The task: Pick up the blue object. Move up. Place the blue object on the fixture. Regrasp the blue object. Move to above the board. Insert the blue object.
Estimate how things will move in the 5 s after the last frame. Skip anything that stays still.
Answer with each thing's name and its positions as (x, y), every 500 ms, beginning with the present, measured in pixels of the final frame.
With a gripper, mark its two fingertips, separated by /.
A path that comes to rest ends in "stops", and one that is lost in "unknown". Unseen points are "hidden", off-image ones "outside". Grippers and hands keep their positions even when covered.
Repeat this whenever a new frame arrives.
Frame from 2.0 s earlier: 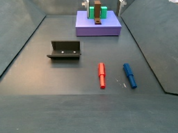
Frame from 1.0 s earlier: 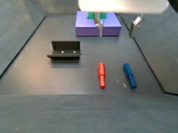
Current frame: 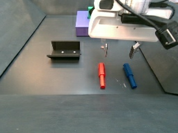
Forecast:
gripper: (105, 54)/(129, 57) (109, 58)/(132, 60) (115, 62)/(138, 63) (117, 63)/(140, 65) (116, 63)/(139, 66) (115, 65)/(138, 66) (114, 66)/(136, 67) (115, 67)/(137, 68) (116, 67)/(137, 68) stops

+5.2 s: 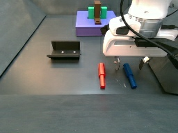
blue peg: (130, 76) (132, 76) (131, 74) (131, 73) (130, 69) (127, 59) (117, 54) (103, 49) (88, 40) (77, 32) (67, 33)
gripper: (117, 68)/(139, 68) (123, 68)/(133, 68) (123, 67)/(133, 67) (121, 65)/(131, 66) (123, 61)/(133, 62) (121, 52)/(131, 53) (111, 47)/(122, 47) (97, 40)/(107, 42) (82, 32)/(92, 33) (69, 19)/(79, 21) (61, 28)/(71, 29)

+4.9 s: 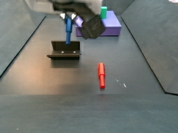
blue peg: (69, 30) (64, 41) (65, 43) stops
gripper: (63, 22)/(73, 23) (59, 33)/(68, 34) (61, 35)/(70, 36) (58, 36)/(74, 37) (55, 29)/(74, 32) (48, 29)/(68, 32) (47, 29)/(68, 32) (51, 33)/(73, 35) (53, 34)/(73, 36) (52, 35)/(72, 37) (52, 36)/(72, 37)

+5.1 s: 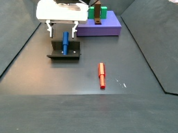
blue peg: (65, 43) (65, 43) (65, 43) (65, 42) (65, 42) (63, 31) (60, 16) hidden hidden hidden hidden
gripper: (52, 37)/(72, 38) (54, 39)/(74, 39) (61, 39)/(70, 39) (61, 39)/(70, 39) (60, 38)/(69, 38) (58, 33)/(67, 33) outside outside outside outside outside

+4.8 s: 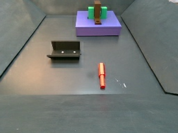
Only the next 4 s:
blue peg: hidden hidden hidden hidden (97, 3) (96, 4) (96, 6) (96, 8) hidden
gripper: outside outside outside outside outside outside (92, 2)/(98, 2) (91, 4)/(97, 4) (93, 7)/(98, 6)

